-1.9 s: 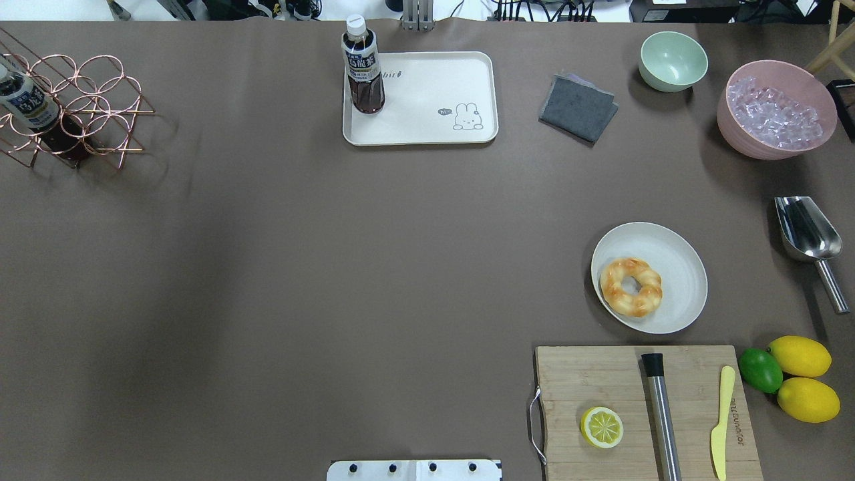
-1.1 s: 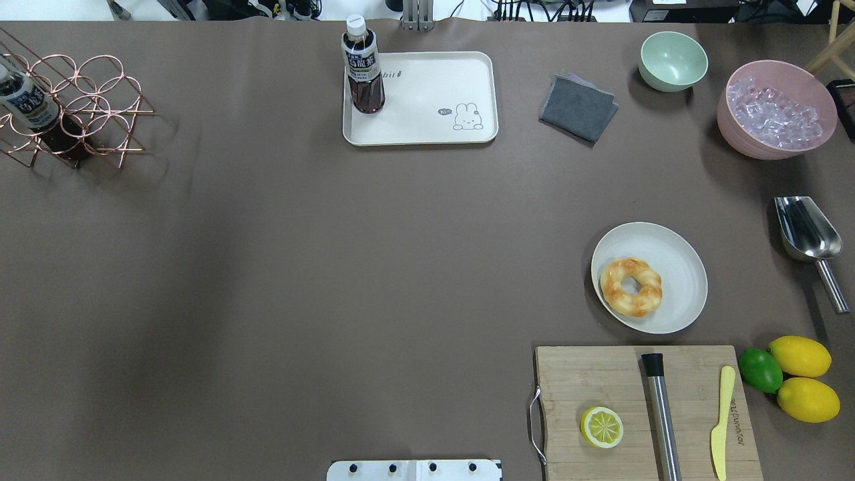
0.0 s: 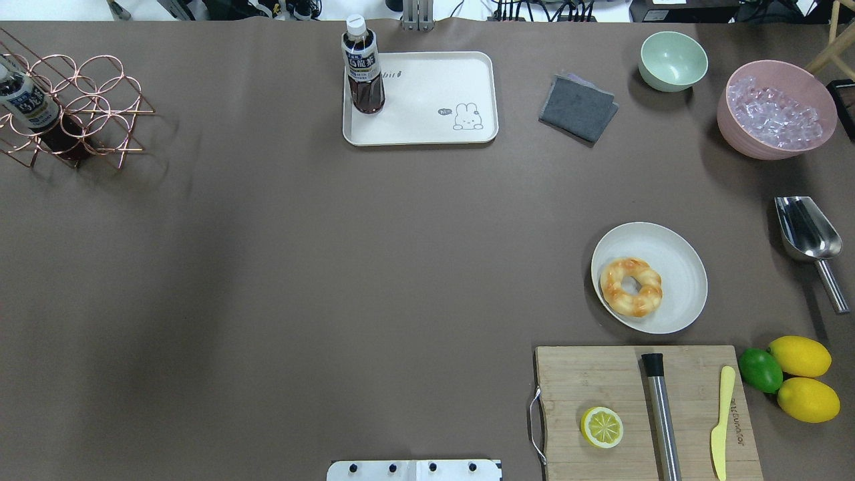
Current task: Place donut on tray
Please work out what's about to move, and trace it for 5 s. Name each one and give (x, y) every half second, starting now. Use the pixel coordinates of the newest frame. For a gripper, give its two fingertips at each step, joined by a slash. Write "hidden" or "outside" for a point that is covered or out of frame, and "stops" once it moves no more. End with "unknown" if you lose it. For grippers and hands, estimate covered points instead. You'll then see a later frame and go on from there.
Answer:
white round plate: (649, 278) (649, 278) (649, 278) (649, 278) (649, 278) (649, 278) (649, 278) (649, 278) (645, 275) (639, 271) (634, 266)
golden donut: (632, 287) (632, 287) (632, 287) (632, 287) (632, 287) (632, 287) (632, 287) (632, 287) (626, 280) (620, 270) (613, 260)
black robot gripper: outside outside outside outside (848, 168)/(851, 174) (785, 201)/(787, 207) (723, 233)/(728, 236) (694, 248)/(701, 251) (688, 254)/(694, 257) (686, 259)/(691, 261) (684, 263)/(688, 265)

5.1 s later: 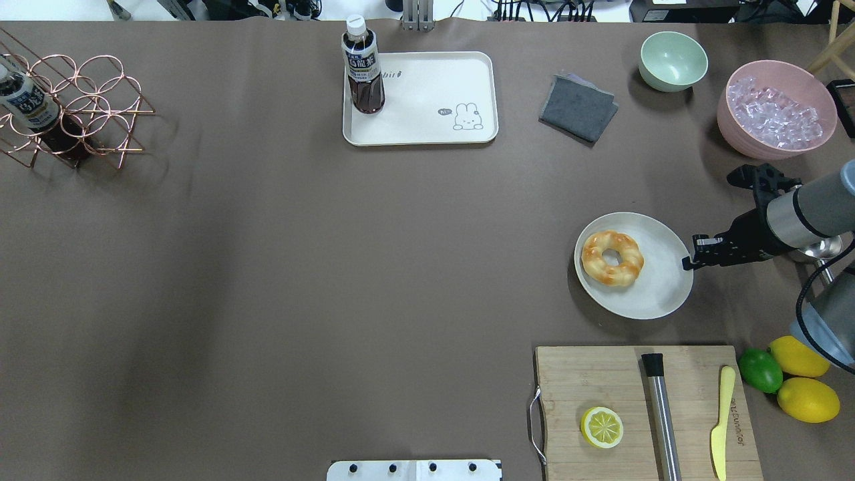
white round plate: (633, 266) (607, 225) (567, 175) (514, 125) (479, 100) (445, 75) (438, 76) (440, 87) stops
golden donut: (612, 259) (586, 217) (546, 167) (496, 117) (465, 93) (434, 68) (428, 69) (430, 83) stops
black robot gripper: (684, 263)/(688, 266) (659, 228)/(663, 232) (618, 183)/(622, 187) (562, 135)/(566, 138) (526, 113)/(530, 115) (489, 90)/(493, 92) (477, 84)/(486, 91) (468, 78)/(493, 94) (481, 66)/(522, 90) (570, 67)/(618, 88) (719, 112)/(776, 123)

